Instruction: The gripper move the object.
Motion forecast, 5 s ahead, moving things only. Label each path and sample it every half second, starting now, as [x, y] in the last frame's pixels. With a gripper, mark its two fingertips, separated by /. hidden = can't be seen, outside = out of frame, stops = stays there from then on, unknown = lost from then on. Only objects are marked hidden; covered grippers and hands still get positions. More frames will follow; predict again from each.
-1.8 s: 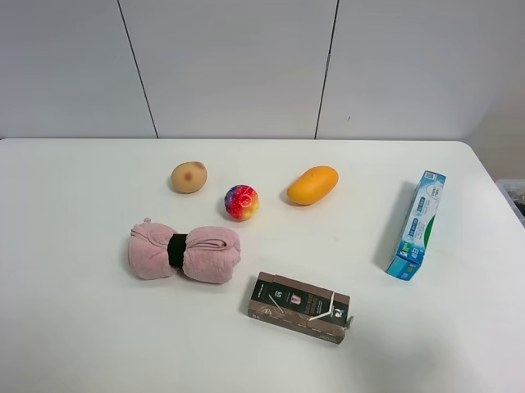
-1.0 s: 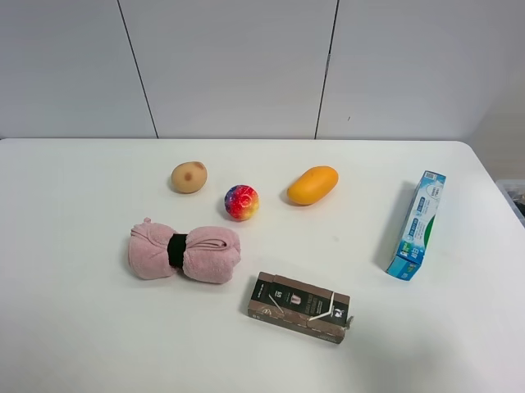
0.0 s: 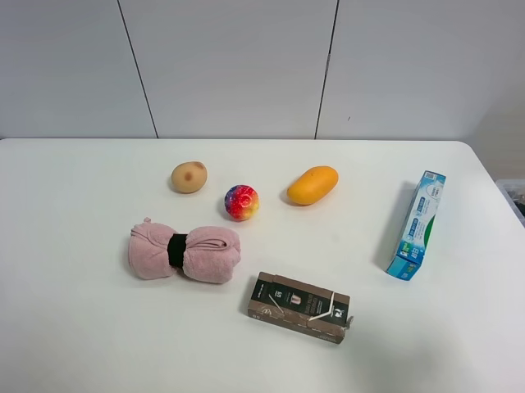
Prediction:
multicolored ball: [242, 202] [242, 202] [242, 202] [242, 202] [242, 202] [242, 202] [242, 202] [242, 202] [240, 200] [257, 174] [320, 167]
black robot gripper: outside [130, 141]/[125, 138] [169, 157]/[146, 150] [238, 187]/[184, 173] [254, 202]/[201, 185] [267, 217]/[218, 197] [260, 220]/[221, 200] [255, 220]/[225, 201] [255, 221]/[227, 202] [272, 202]/[243, 183] [336, 200]/[302, 180]

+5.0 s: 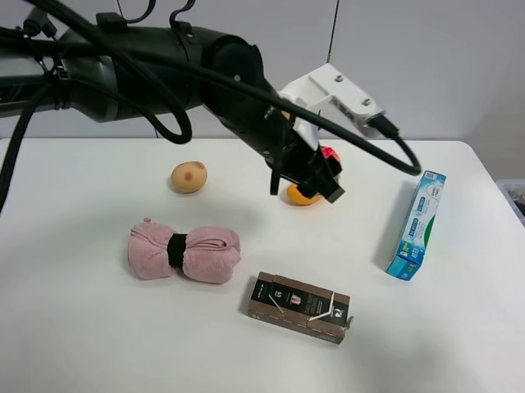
multicolored ball: [320, 167] [371, 184] [375, 216] [387, 203] [388, 169] [381, 177] [374, 193] [369, 204] [365, 204] stops
black robot gripper: [336, 200]/[302, 180] [373, 232]/[351, 201] [364, 257]/[360, 225] [389, 242]/[372, 215] [411, 195]/[382, 177] [404, 201]/[376, 183] [394, 218]/[367, 199] [387, 230]/[361, 210] [387, 231]/[350, 204] [385, 232]/[341, 201] [359, 199]/[313, 166]

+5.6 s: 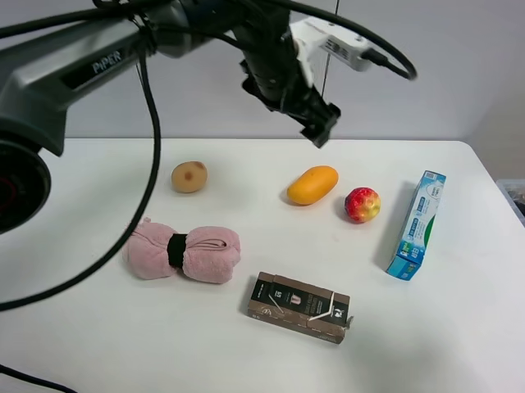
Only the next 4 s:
black robot gripper: [320, 147]/[271, 110] [187, 92]/[133, 73] [104, 114]/[42, 97] outside outside outside outside outside outside

